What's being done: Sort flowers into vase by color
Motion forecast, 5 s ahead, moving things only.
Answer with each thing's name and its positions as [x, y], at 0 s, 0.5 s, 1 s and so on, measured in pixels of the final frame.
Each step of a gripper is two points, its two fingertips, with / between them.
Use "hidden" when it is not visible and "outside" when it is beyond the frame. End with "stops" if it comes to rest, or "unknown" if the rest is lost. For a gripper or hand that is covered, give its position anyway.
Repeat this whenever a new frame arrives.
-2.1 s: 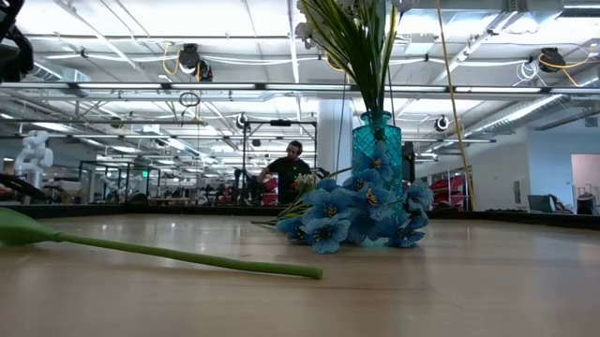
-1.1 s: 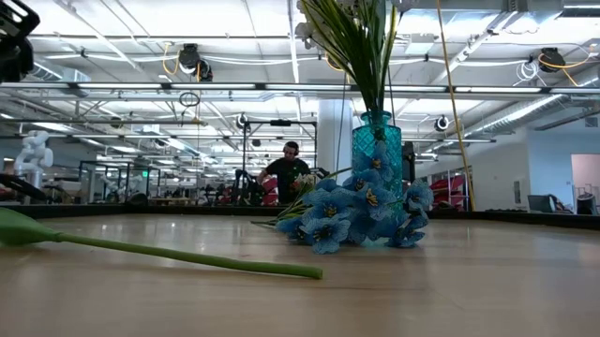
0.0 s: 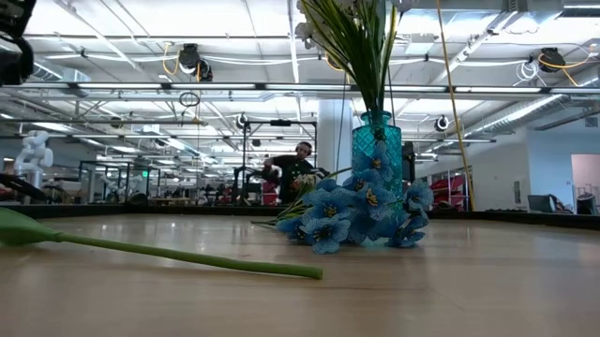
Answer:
robot's left gripper: outside outside [54, 43]/[29, 38] [83, 33]/[80, 32] [81, 33]/[80, 32] [80, 33]/[80, 33] [80, 33]/[79, 32] [80, 33]/[80, 32] [80, 26]/[80, 26] outside outside
robot's right gripper: outside outside outside [118, 38]/[118, 38] [4, 51]/[4, 51] [54, 114]/[66, 120] [49, 223]/[106, 226] [86, 243]/[103, 243] [124, 90]/[124, 91] outside outside

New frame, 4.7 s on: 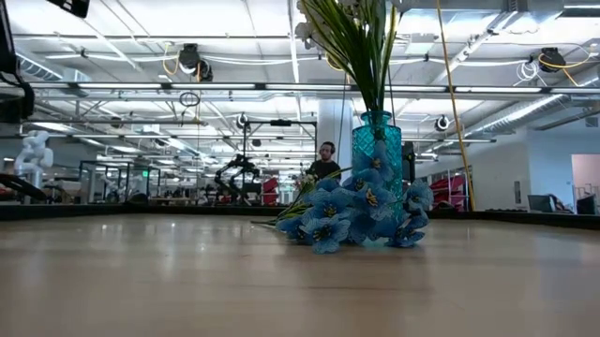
tulip with thick green stem and leaves: hidden hidden hidden hidden hidden hidden [574, 21] [557, 31] [552, 36] [546, 40] [545, 41]
robot's left gripper: outside outside outside [157, 0]/[157, 0] [206, 24]/[206, 24] [256, 56]/[256, 56] [262, 62]/[262, 62] [280, 103]/[276, 93] [316, 107]/[317, 91] [345, 103]/[346, 85] [348, 118]/[352, 103]

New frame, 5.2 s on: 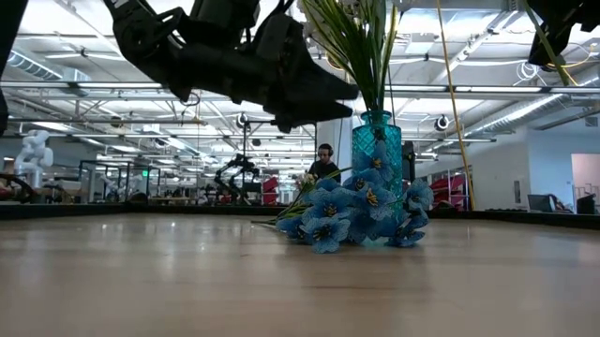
tulip with thick green stem and leaves: [546, 41] [546, 41] [546, 41] [547, 42] [545, 43] [544, 44] [544, 44] [544, 44] [547, 44] [552, 46] [554, 54]
white flower bunch with grassy leaves: [364, 64] [365, 63] [365, 63] [366, 63] [366, 63] [366, 63] [366, 63] [366, 63] [367, 63] [374, 64] [378, 66]
robot's left gripper: [350, 113]/[354, 97] [356, 104]/[361, 86] [335, 148]/[339, 138] [304, 125]/[303, 116] [264, 142]/[248, 127] [283, 118]/[267, 100] [249, 165]/[231, 152] [320, 127]/[318, 120] [363, 114]/[370, 105] [362, 110]/[373, 100] [366, 85]/[379, 67]

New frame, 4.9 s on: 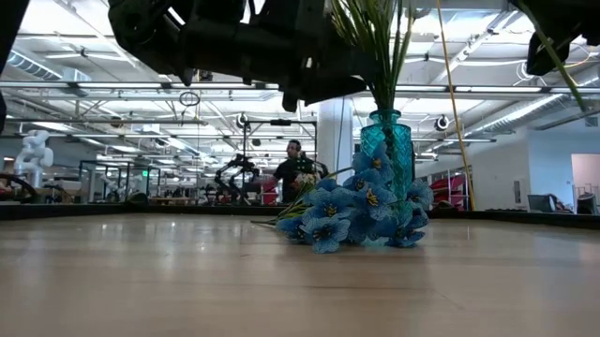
tulip with thick green stem and leaves: [554, 54] [552, 54] [550, 54] [546, 54] [533, 52] [510, 49] [494, 47] [457, 41] [415, 43] [402, 49] [393, 53]
robot's left gripper: [366, 83]/[379, 66] [367, 94]/[379, 77] [384, 98]/[399, 81] [387, 92]/[403, 75] [384, 93]/[401, 77] [385, 92]/[401, 76] [389, 88]/[398, 79] [393, 75]/[397, 70] [392, 65]/[397, 60] [392, 62]/[396, 57] [386, 57]/[390, 51]
robot's right gripper: outside outside outside [504, 2]/[504, 2] outside outside outside outside outside outside outside

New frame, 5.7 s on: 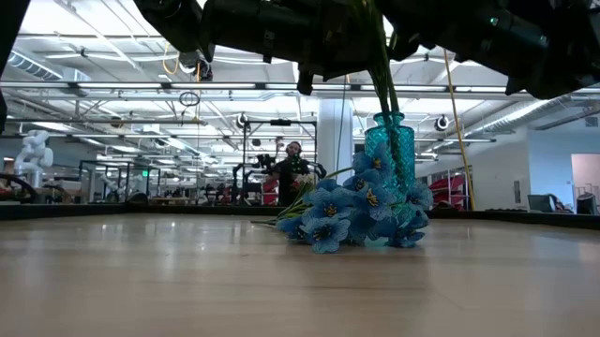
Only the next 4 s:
tulip with thick green stem and leaves: [387, 58] [385, 67] [391, 72] [394, 79] [393, 87] [392, 90] [392, 90] [388, 89] [384, 88]
robot's left gripper: [386, 57]/[390, 52] [386, 58]/[390, 52] [386, 58]/[390, 52] [386, 57]/[390, 52] [386, 57]/[390, 52] [386, 57]/[390, 52] [386, 58]/[390, 52] [386, 58]/[390, 53] [389, 72]/[394, 67]
robot's right gripper: outside outside outside [389, 38]/[389, 38] [388, 86]/[388, 86] [391, 85]/[387, 90] [399, 71]/[389, 84] [423, 104]/[418, 115] [435, 92]/[430, 104]

